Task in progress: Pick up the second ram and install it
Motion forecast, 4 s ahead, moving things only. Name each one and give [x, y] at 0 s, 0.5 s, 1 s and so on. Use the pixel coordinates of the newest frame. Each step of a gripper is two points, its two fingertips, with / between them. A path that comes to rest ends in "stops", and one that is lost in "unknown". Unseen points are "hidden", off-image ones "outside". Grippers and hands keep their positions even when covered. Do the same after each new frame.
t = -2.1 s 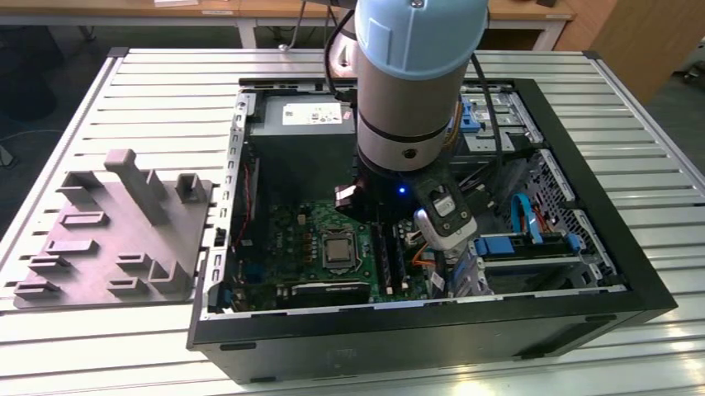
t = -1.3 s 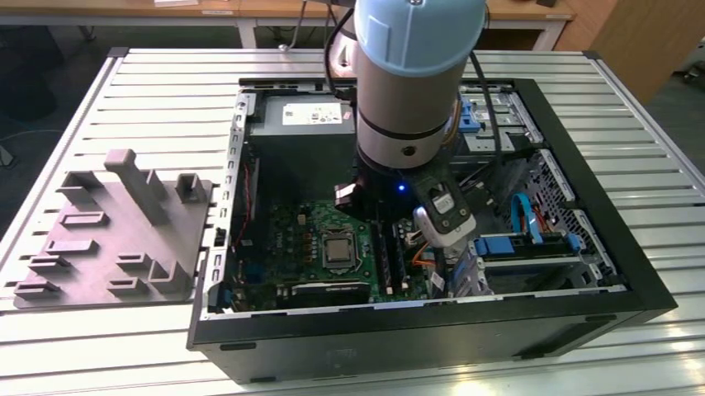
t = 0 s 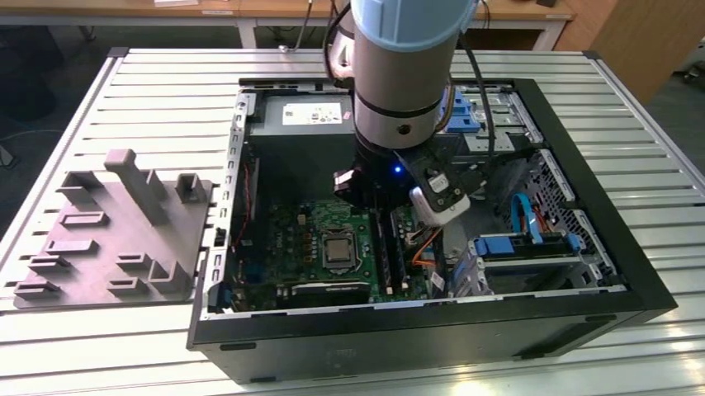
gripper: [386, 223]/[386, 223] [386, 219]/[385, 219] [385, 216]/[385, 216] [384, 211]/[384, 211] stops

